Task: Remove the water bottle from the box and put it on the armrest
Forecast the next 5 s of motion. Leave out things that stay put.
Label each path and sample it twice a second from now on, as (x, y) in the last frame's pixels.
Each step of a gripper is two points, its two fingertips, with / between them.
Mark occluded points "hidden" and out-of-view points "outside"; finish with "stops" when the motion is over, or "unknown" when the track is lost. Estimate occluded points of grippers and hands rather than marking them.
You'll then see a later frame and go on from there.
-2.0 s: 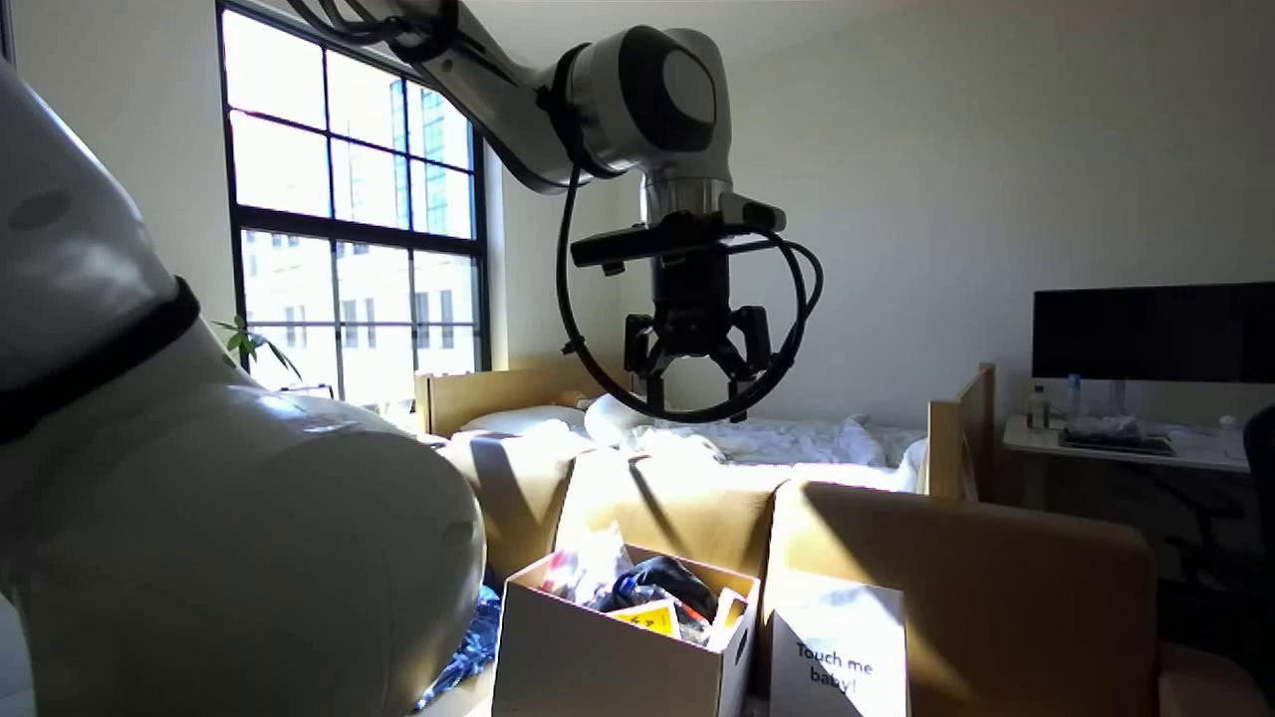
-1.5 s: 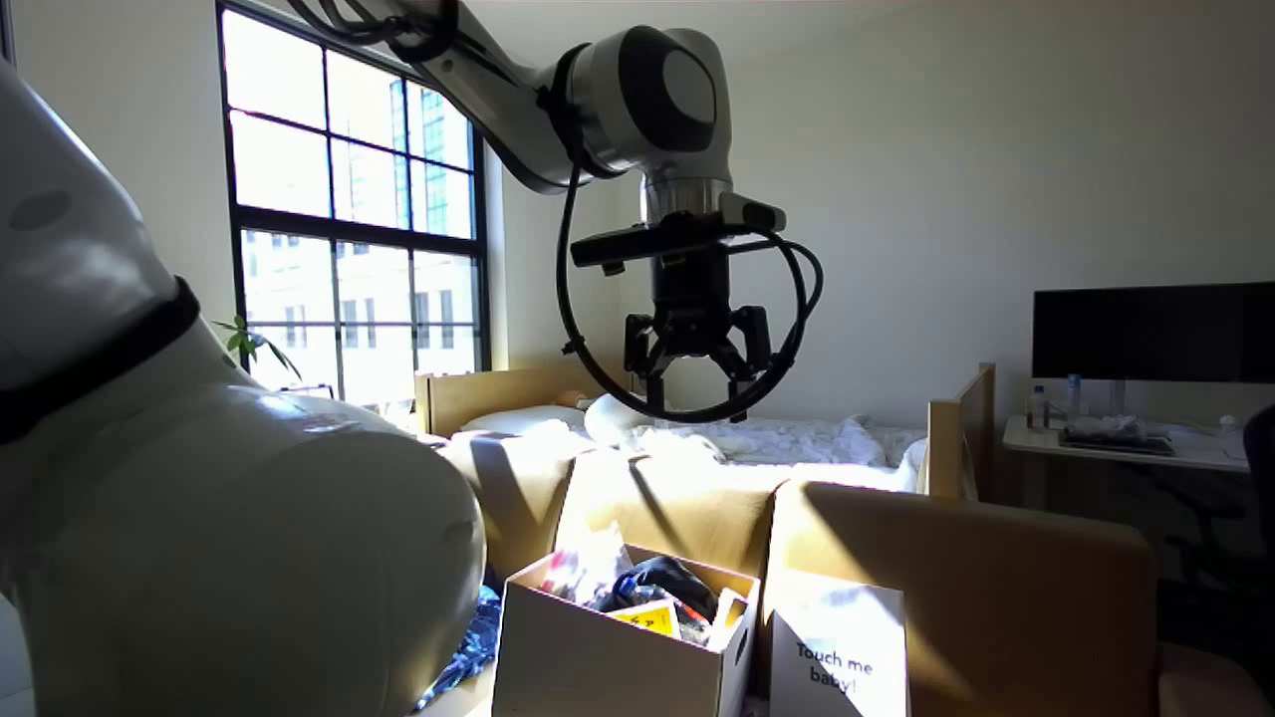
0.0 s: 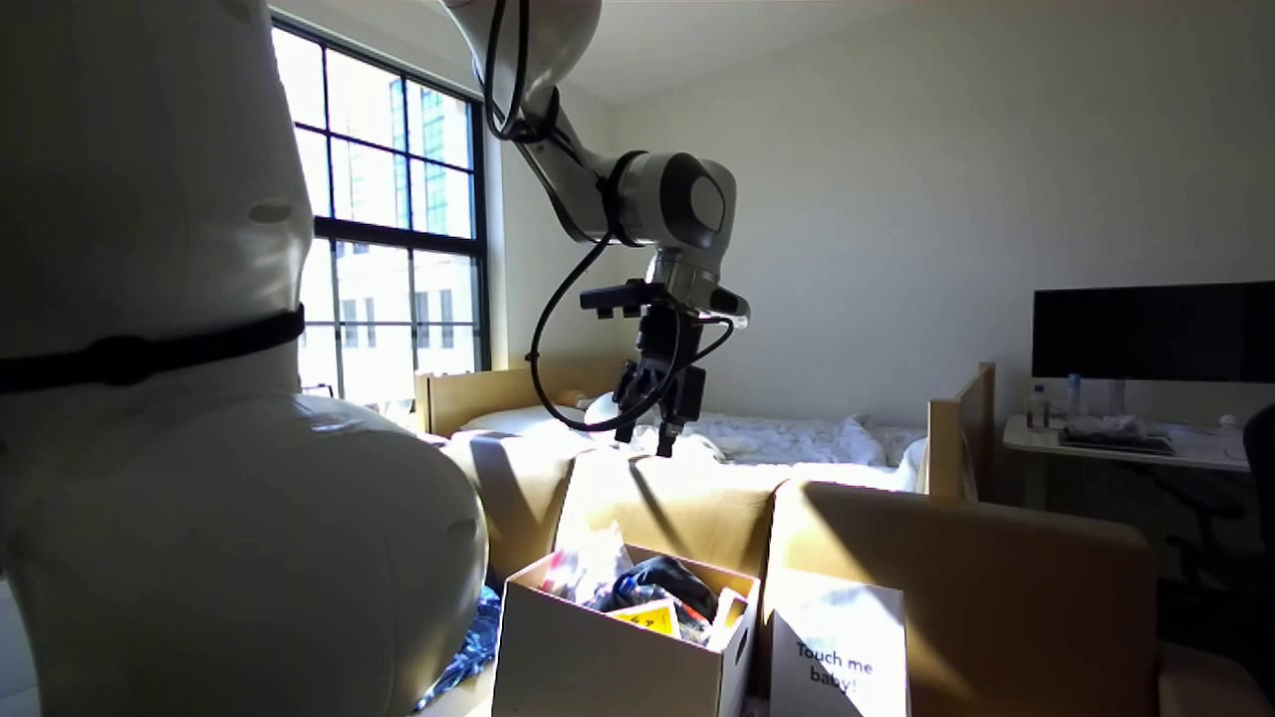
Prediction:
gripper: (662, 456)/(625, 443) (660, 460)/(625, 448) (647, 485)/(626, 489) (622, 500)/(601, 520) (620, 500)/(605, 520) (576, 511)/(577, 533) (578, 538)/(580, 561) (600, 559)/(615, 571) (618, 542)/(635, 536) (626, 528)/(637, 514) (632, 545)/(636, 530)

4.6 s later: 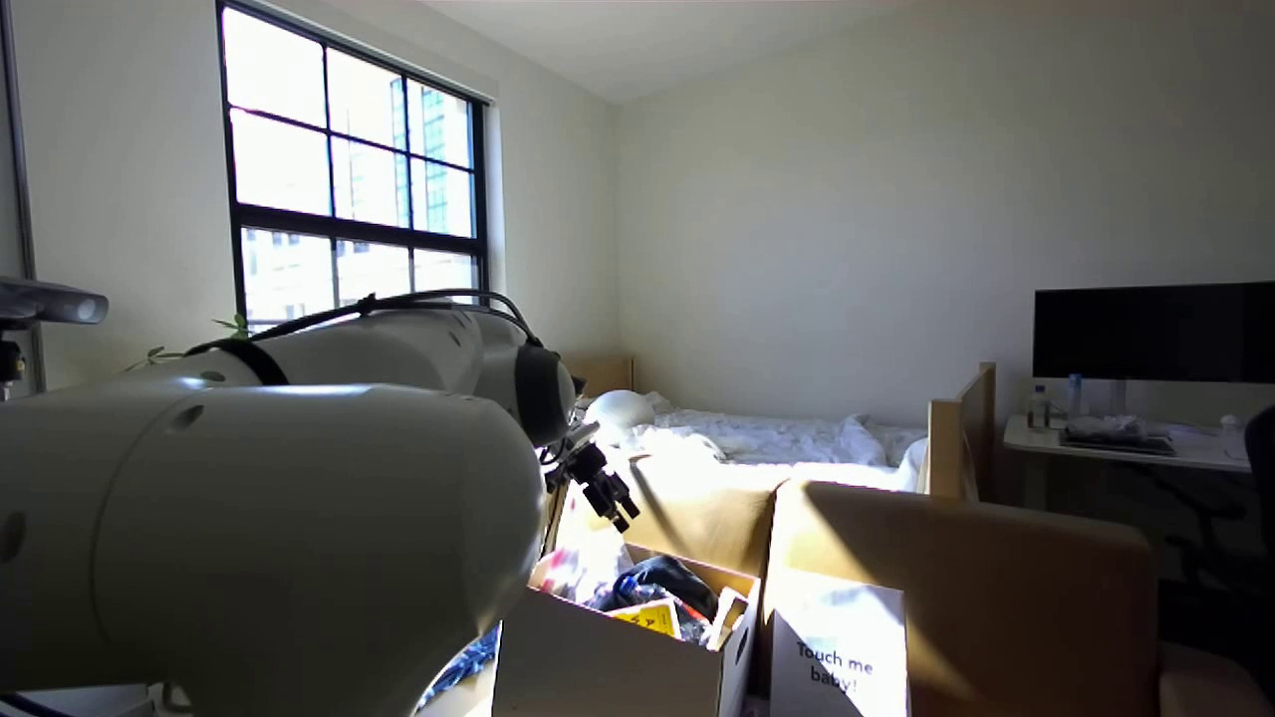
gripper: (626, 528)/(637, 514) (634, 554)/(636, 537) (629, 566)/(624, 546) (605, 552)/(597, 534) (599, 562)/(597, 555) (620, 597)/(620, 593) (624, 599)/(624, 593) (645, 578)/(643, 567) (631, 583)/(625, 565) (632, 560)/(627, 545) (606, 579)/(604, 567)

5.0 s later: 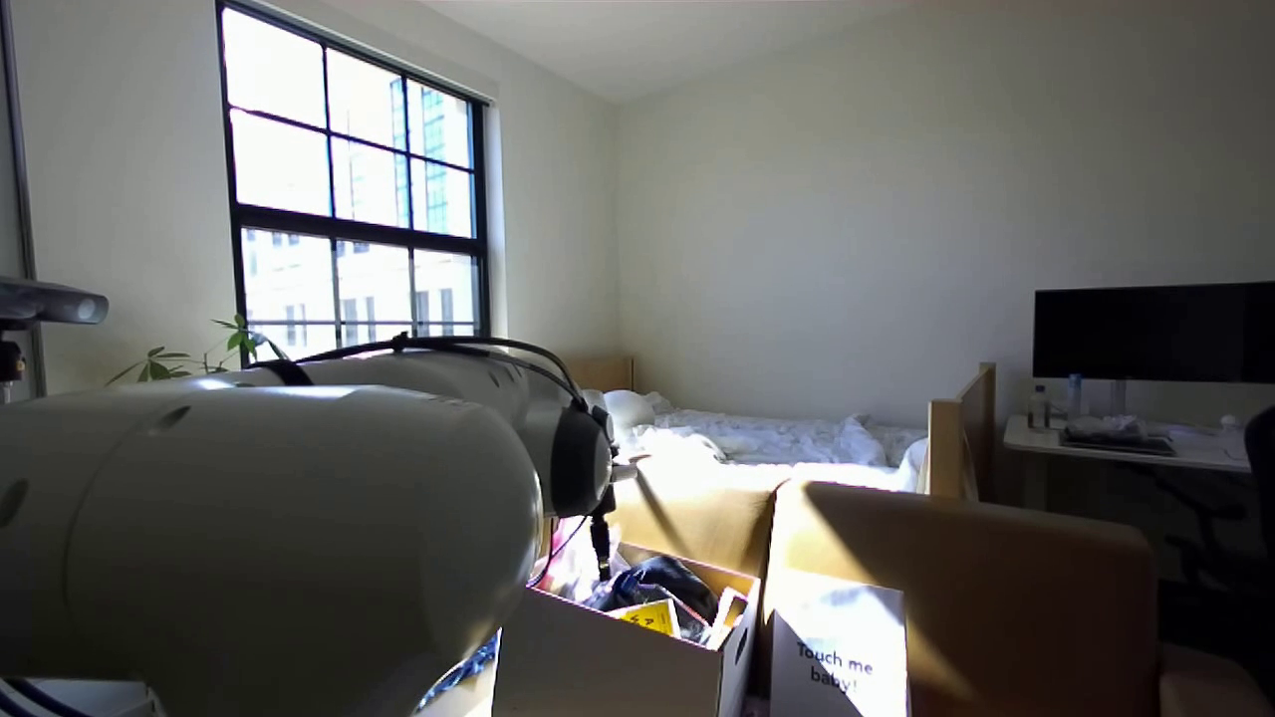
clear water bottle with blue cap: (663, 609) (663, 611) (663, 611) (667, 611) (669, 611) (668, 611) (672, 609) (684, 604) (696, 599) stops
gripper: (606, 579)/(604, 567) (624, 596)/(624, 587) (638, 577)/(640, 569) (640, 589)/(643, 578) (639, 594)/(641, 578) (631, 598)/(632, 585) (629, 592)/(629, 583) (636, 540)/(635, 534) (653, 464)/(653, 462) (695, 477)/(690, 473) (738, 486)/(726, 472)

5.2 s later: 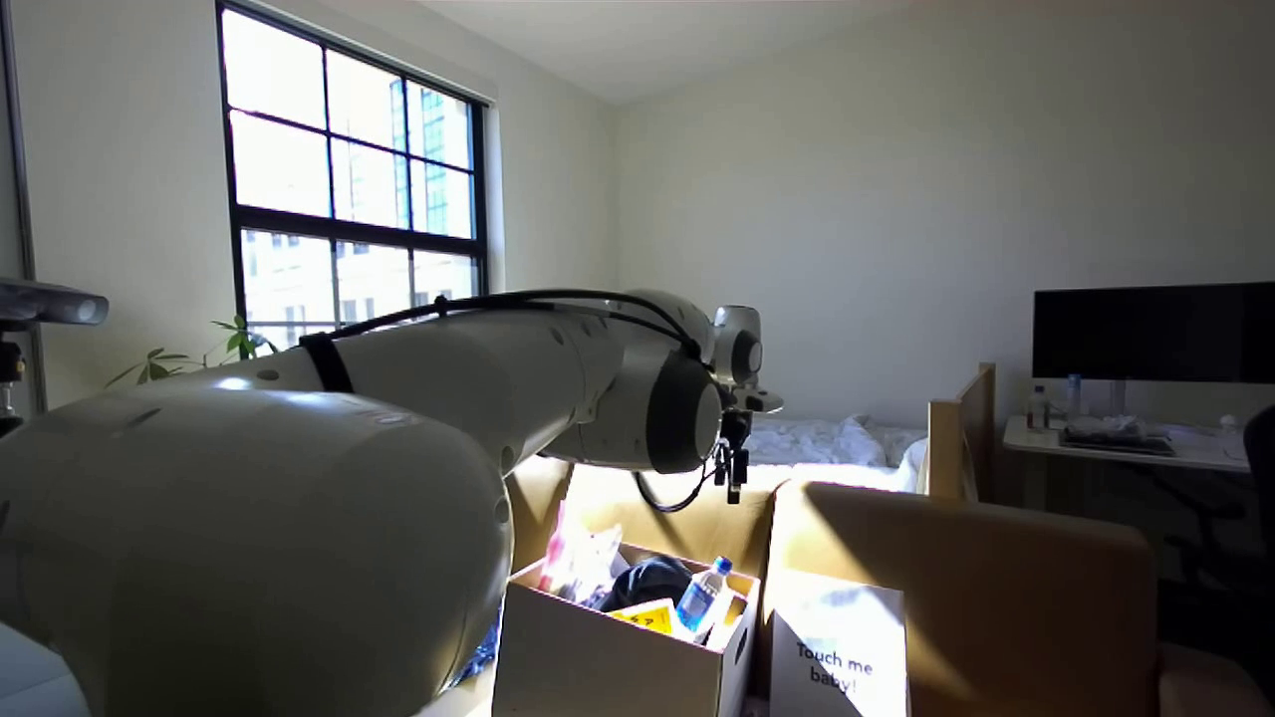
gripper: (733, 502)/(721, 485) (708, 559)/(702, 542) (710, 586)/(714, 568) (730, 577)/(737, 558) (736, 570)/(739, 558) (736, 568)/(739, 552) (729, 568)/(726, 543) (707, 576)/(701, 552) (718, 574)/(711, 553) (725, 575)/(717, 555) (725, 581)/(717, 560)

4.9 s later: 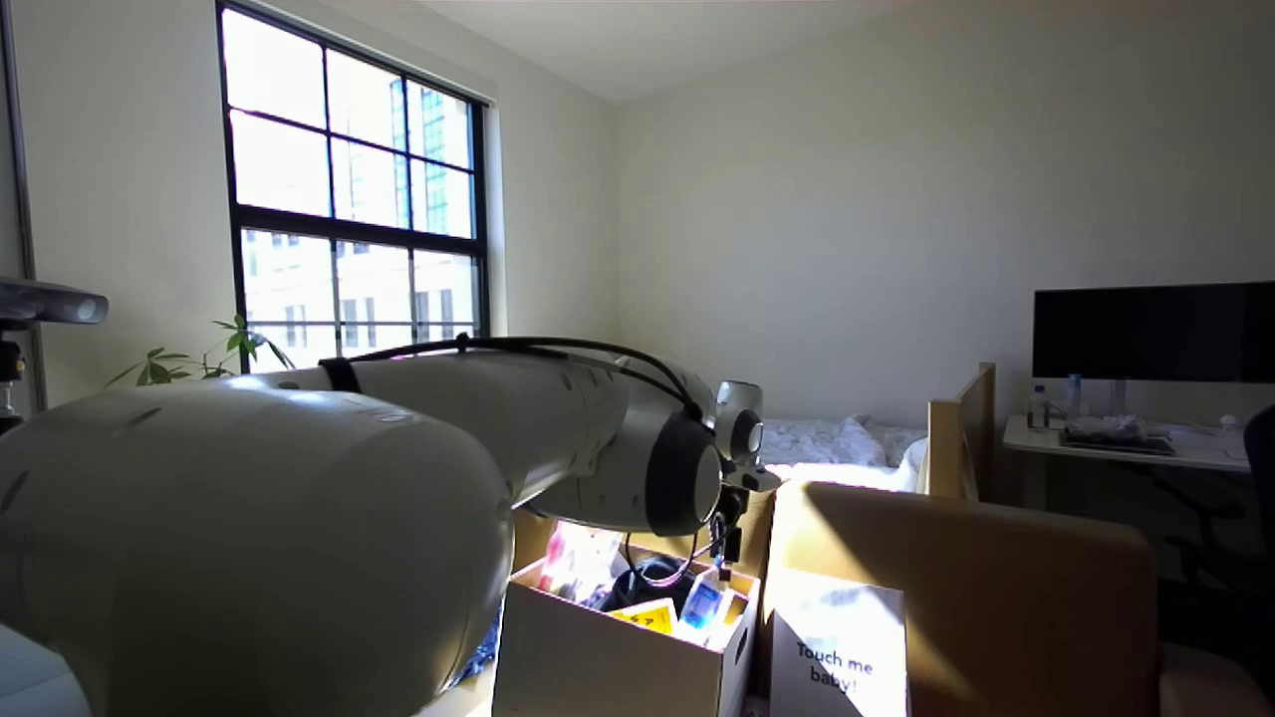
clear water bottle with blue cap: (703, 603) (703, 603) (703, 603) (703, 603) (703, 601) (704, 595) (711, 554) (707, 494) (739, 482) (808, 473) (827, 464)
gripper: (724, 579)/(717, 558) (731, 584)/(724, 567) (732, 581)/(729, 574) (730, 580)/(724, 567) (727, 577)/(724, 569) (727, 569)/(723, 562) (726, 509)/(721, 507) (719, 440)/(717, 444) (747, 422)/(751, 428) (801, 409)/(810, 414) (831, 386)/(839, 385)

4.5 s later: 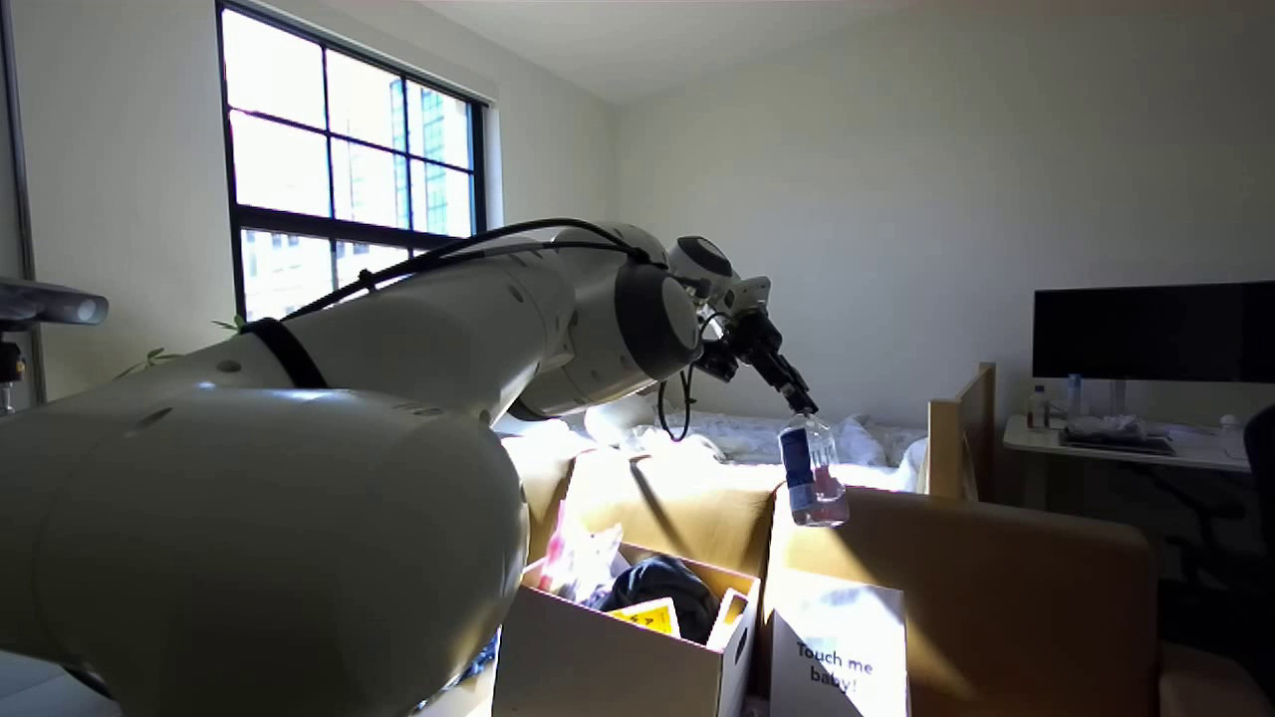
clear water bottle with blue cap: (813, 472) (828, 464) (843, 455) (884, 466) (982, 480) (1046, 501) (1087, 519) (1123, 535) (1159, 552) (1213, 525) (1215, 532)
gripper: (804, 407)/(813, 411) (832, 386)/(840, 385) (832, 391)/(839, 389) (860, 412)/(872, 408) (966, 419)/(985, 413) (1023, 439)/(1049, 431) (1064, 464)/(1098, 457) (1095, 486)/(1137, 484) (1111, 457)/(1161, 451) (1135, 426)/(1189, 413) (1177, 436)/(1237, 423)

